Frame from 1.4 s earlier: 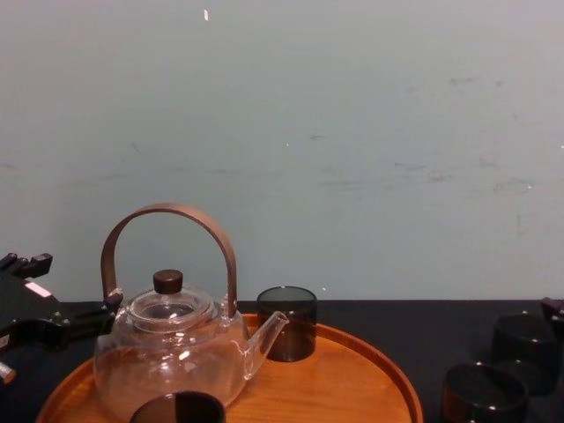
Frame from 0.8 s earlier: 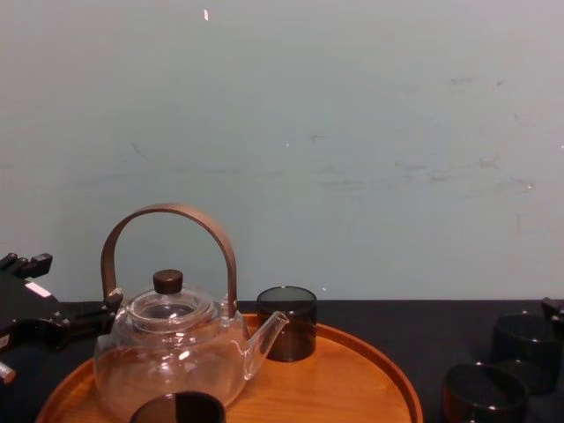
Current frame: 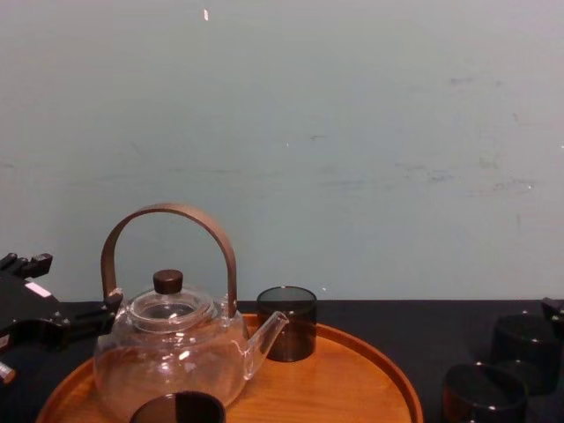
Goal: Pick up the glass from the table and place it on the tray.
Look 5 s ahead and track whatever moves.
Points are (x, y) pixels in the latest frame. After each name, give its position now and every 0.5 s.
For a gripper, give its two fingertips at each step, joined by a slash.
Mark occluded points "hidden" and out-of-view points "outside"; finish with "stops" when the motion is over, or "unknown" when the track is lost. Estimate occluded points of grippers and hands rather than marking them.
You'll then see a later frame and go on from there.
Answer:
right gripper: (545, 307)/(562, 289) (544, 309)/(562, 291) (543, 311)/(562, 292) (534, 329)/(562, 307) (512, 369)/(562, 342) (506, 402)/(562, 369) (505, 421)/(562, 385) (488, 421)/(547, 385) (466, 421)/(527, 385) (443, 421)/(507, 386) (441, 421)/(502, 385)

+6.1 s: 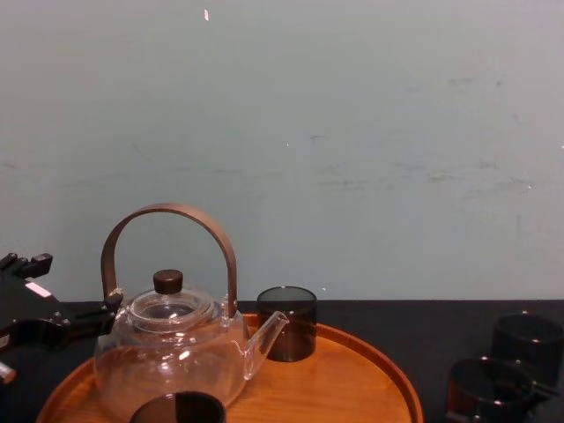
dark smoked glass cup: (489, 397) (476, 378) (454, 360) (395, 353) (339, 360) (315, 377) (303, 388) (298, 395) (293, 402) (291, 405) (288, 408)
right gripper: (449, 421)/(501, 381) (434, 399)/(485, 358) (412, 379)/(461, 337) (354, 372)/(402, 330) (299, 384)/(347, 338) (275, 407)/(325, 360) (263, 418)/(312, 375) (259, 420)/(307, 385) (254, 421)/(302, 396) (261, 421)/(313, 407) (269, 421)/(324, 418)

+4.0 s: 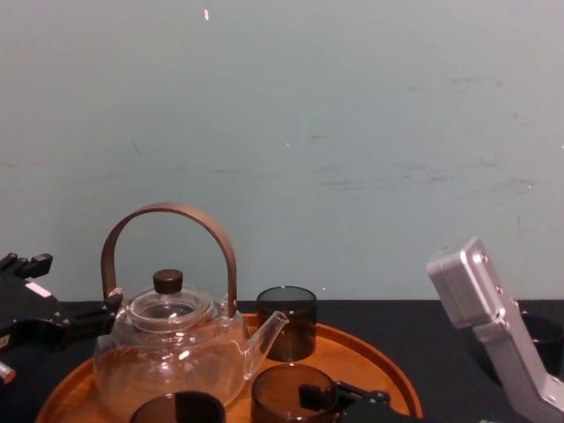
right gripper: (254, 421)/(302, 396) (261, 421)/(313, 407) (269, 421)/(324, 418) (349, 419)/(401, 398) (429, 416)/(479, 379) (494, 415)/(540, 375) (539, 402)/(562, 366) (557, 367)/(562, 339) (525, 354)/(562, 331) (509, 350)/(561, 327) (500, 347)/(549, 328)

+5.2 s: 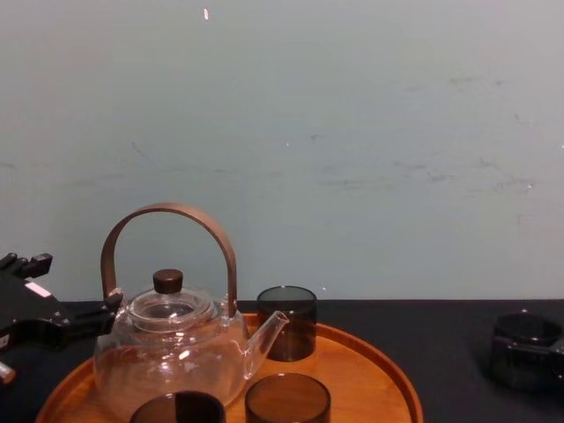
dark smoked glass cup: (526, 352) (527, 352) (528, 351) (528, 351) (528, 351) (528, 351) (528, 351) (520, 347) (500, 336) (481, 325) (445, 319)
right gripper: (496, 346)/(545, 328) (497, 345)/(543, 328) (497, 345)/(541, 329) (497, 345)/(541, 329) (497, 345)/(541, 329) (497, 345)/(541, 329) (497, 345)/(541, 329) (491, 342)/(533, 324) (477, 334)/(514, 313) (463, 327)/(495, 303) (433, 323)/(458, 296)

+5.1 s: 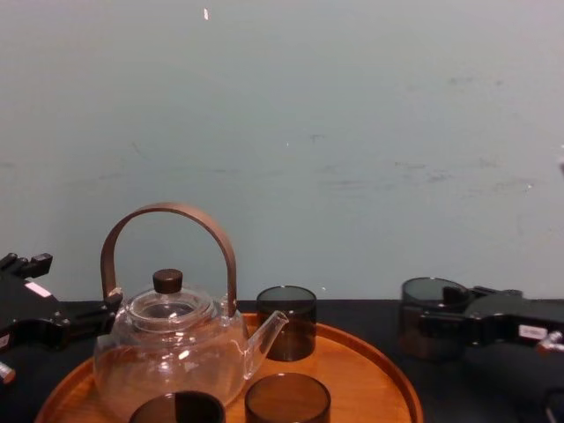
dark smoked glass cup: (434, 319) (382, 326) (354, 337) (344, 352) (338, 356) stops
right gripper: (422, 323)/(446, 296) (372, 330)/(394, 302) (344, 345)/(364, 313) (333, 360)/(354, 327) (326, 364)/(348, 331) (326, 370)/(355, 338) (334, 374)/(372, 343) (423, 345)/(467, 321) (520, 312)/(559, 294) (540, 305)/(562, 287) (541, 304)/(562, 286)

